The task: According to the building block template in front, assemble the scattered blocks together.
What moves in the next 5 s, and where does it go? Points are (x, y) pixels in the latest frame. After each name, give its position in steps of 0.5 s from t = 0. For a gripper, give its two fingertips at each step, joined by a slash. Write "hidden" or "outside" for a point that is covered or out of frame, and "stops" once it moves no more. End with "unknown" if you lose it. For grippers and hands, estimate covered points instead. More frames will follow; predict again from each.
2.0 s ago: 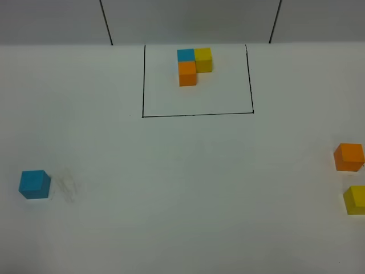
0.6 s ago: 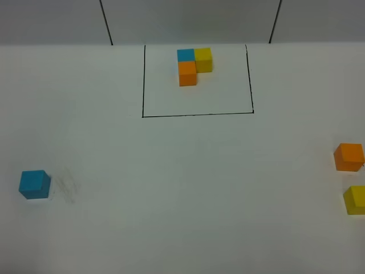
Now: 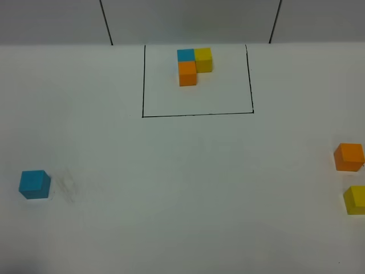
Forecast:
blue cube: (35, 184) (35, 184) (35, 184) (35, 184) (35, 184) (35, 184) (35, 184) (46, 175) (62, 178) (73, 189) (85, 183)
left gripper: outside outside outside (44, 180)/(21, 179) (51, 182)/(21, 182) (50, 182)/(20, 183) (48, 185)/(23, 186) (58, 177)/(34, 175) (65, 190)/(58, 167) (71, 204)/(71, 175) (83, 198)/(85, 170)

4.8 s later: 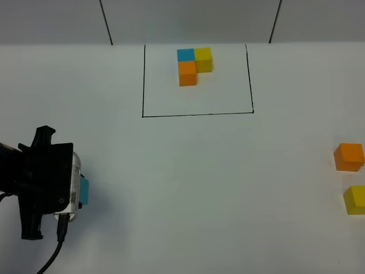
blue cube: (74, 191) (98, 175) (121, 158) (138, 146) (147, 144) (155, 143) (164, 138) (168, 143) stops
left gripper: (72, 206)/(74, 177) (95, 188)/(97, 162) (117, 171)/(119, 146) (136, 159)/(137, 135) (147, 157)/(147, 133) (155, 156)/(155, 132) (165, 151)/(164, 128) (169, 157)/(167, 133) (172, 159)/(169, 134) (173, 159)/(169, 134) (174, 159)/(168, 130)

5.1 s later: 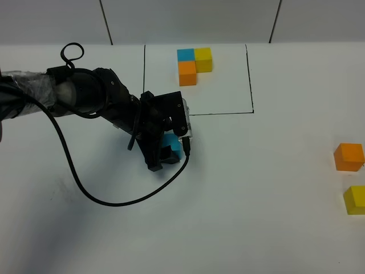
left gripper: (175, 159)/(168, 129) (170, 156)/(171, 129) (166, 153)/(174, 128) (160, 143)/(175, 122) (153, 126)/(173, 107) (103, 132)/(122, 117) (33, 151)/(47, 137) outside outside outside outside

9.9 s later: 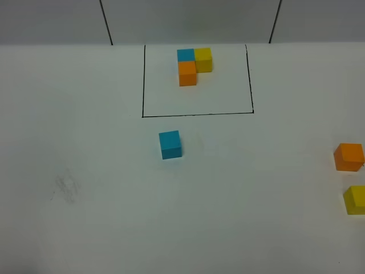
right gripper: outside outside outside outside outside outside outside (363, 197)/(364, 201) (354, 197)/(364, 200) (345, 196)/(364, 197) (342, 196)/(364, 197)

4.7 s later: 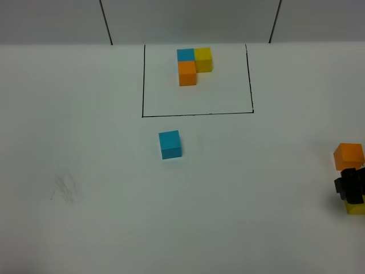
yellow cube: (358, 200) (358, 200) (358, 200) (358, 200) (355, 200) (352, 195) (347, 170) (330, 197) (306, 174) (282, 134) (248, 133)
right gripper: (343, 195)/(364, 196) (341, 196)/(364, 197) (338, 197)/(364, 198) (335, 202)/(364, 201) (341, 204)/(364, 201) (341, 199)/(364, 196) (343, 171)/(358, 177) (335, 208)/(335, 188) (313, 187)/(311, 161) (289, 148)/(288, 123) (254, 145)/(253, 122)

